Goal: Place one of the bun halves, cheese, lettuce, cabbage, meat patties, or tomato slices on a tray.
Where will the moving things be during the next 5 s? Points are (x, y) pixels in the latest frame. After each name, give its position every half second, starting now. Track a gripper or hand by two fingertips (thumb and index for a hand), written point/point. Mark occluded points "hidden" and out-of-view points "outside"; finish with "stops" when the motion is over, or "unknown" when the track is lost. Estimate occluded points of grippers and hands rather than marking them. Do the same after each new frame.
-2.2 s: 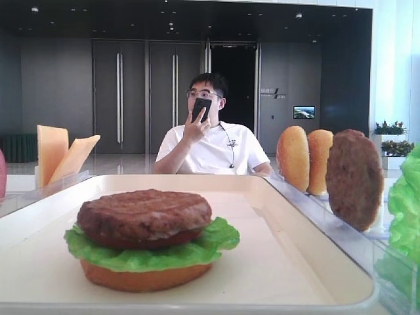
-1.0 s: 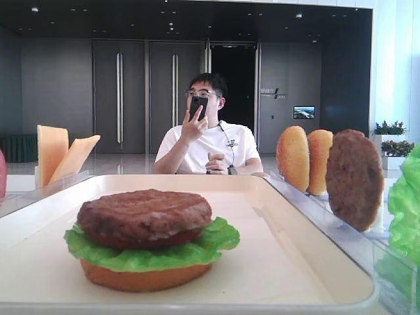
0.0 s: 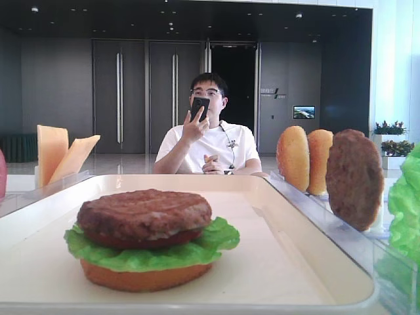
human hand on the left: (187, 114)/(190, 111) (188, 115)/(190, 112) (188, 116)/(191, 112) (189, 117)/(191, 113) (192, 117)/(194, 113) (196, 117)/(198, 113) (202, 108)/(212, 112) (201, 115)/(217, 117) (204, 118)/(219, 119) (207, 119)/(220, 121) (208, 119)/(220, 121)
human hand on the right: (205, 156)/(203, 166) (213, 155)/(209, 166) outside outside outside (231, 142)/(226, 147) (231, 123)/(230, 122) (227, 124)/(225, 123) stops
robot's left gripper: outside outside outside outside outside outside outside/(16, 99) (25, 98)/(76, 97) (42, 98)/(93, 95) (53, 109)/(103, 107) (69, 121)/(115, 118)

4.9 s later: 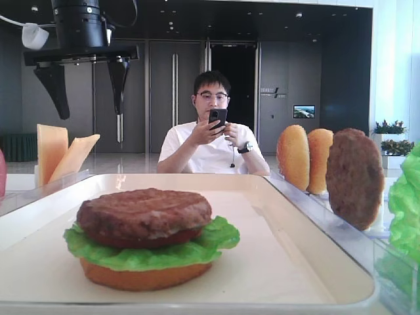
yellow cheese slice: (71, 163) (71, 163) (71, 163) (71, 163) (71, 163) (71, 163) (71, 163) (71, 164) (75, 153) (80, 119) (83, 75)
human hand on the left: (207, 119)/(220, 121) (211, 121)/(223, 124) (214, 123)/(225, 126) stops
robot's left gripper: (69, 121)/(115, 118) (68, 125)/(115, 122) (68, 145)/(115, 143) (67, 153)/(113, 152) (64, 154)/(110, 153) (65, 154)/(108, 153) (73, 154)/(100, 153) (81, 153)/(92, 153) (84, 149)/(87, 149) (84, 92)/(86, 92) (79, 53)/(81, 53)

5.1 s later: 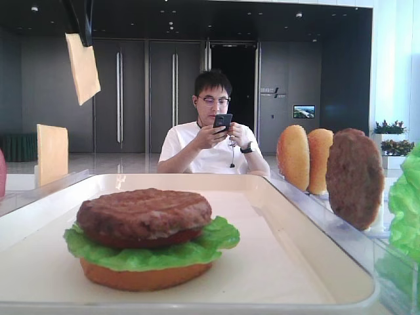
yellow cheese slice: (83, 68) (37, 64) hidden hidden hidden (0, 28) (15, 24) (65, 2) (88, 22) (91, 83) (107, 113)
human hand on the left: (213, 125)/(224, 127) (211, 124)/(223, 126) (201, 119)/(214, 120) (197, 118)/(210, 118) (199, 119)/(213, 119) (199, 119)/(212, 118) (200, 119)/(213, 118) (206, 121)/(218, 121) (211, 123)/(223, 124) (213, 125)/(225, 126) (221, 133)/(233, 136)
human hand on the right: (231, 125)/(228, 125) (231, 126)/(229, 126) (231, 141)/(228, 145) (233, 165)/(230, 172) (243, 165)/(240, 170) (267, 150)/(267, 151) (263, 124)/(267, 125) (235, 114)/(233, 118) (229, 123)/(227, 122) (231, 125)/(229, 124) (238, 125)/(236, 126)
robot's left gripper: (80, 51)/(82, 50) (14, 41)/(17, 41) outside outside outside outside outside outside outside (67, 72)/(69, 68) (88, 101)/(91, 97)

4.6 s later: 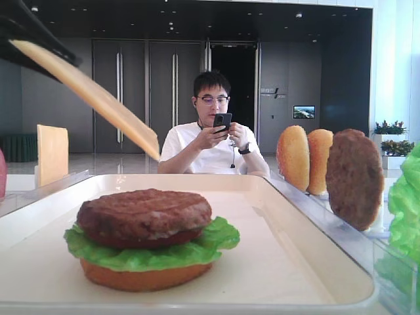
yellow cheese slice: (93, 95) (111, 117) (135, 125) (144, 135) (149, 144) (155, 154) (158, 156) (148, 173) (140, 183) (135, 188) (131, 195)
human hand on the left: (213, 125)/(225, 127) (222, 134)/(234, 138) (219, 129)/(230, 132) (216, 127)/(227, 129) (213, 125)/(224, 127) (210, 124)/(222, 124) (209, 123)/(221, 124) (208, 122)/(220, 123) (208, 122)/(220, 123) (210, 123)/(221, 124) (211, 124)/(223, 125)
human hand on the right: (231, 125)/(229, 125) (239, 125)/(237, 126) (241, 123)/(239, 122) (238, 122)/(236, 122) (235, 120)/(234, 124) (232, 119)/(231, 125) (232, 119)/(230, 125) (229, 120)/(228, 124) stops
robot's left gripper: (75, 83)/(78, 79) (95, 102)/(97, 98) (120, 106)/(123, 101) (117, 130)/(119, 126) (134, 127)/(136, 123) (134, 134)/(137, 130) (141, 132)/(144, 128) (128, 153)/(133, 146) (114, 171)/(125, 157) (105, 182)/(129, 152) (91, 198)/(130, 152)

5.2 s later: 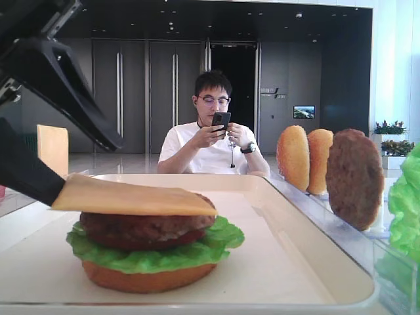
robot's left gripper: (81, 208)/(123, 162) (77, 191)/(117, 149) (70, 163)/(109, 122) (80, 66)/(113, 24) (44, 27)/(78, 1) (5, 39)/(44, 26) outside/(39, 9) outside outside outside outside

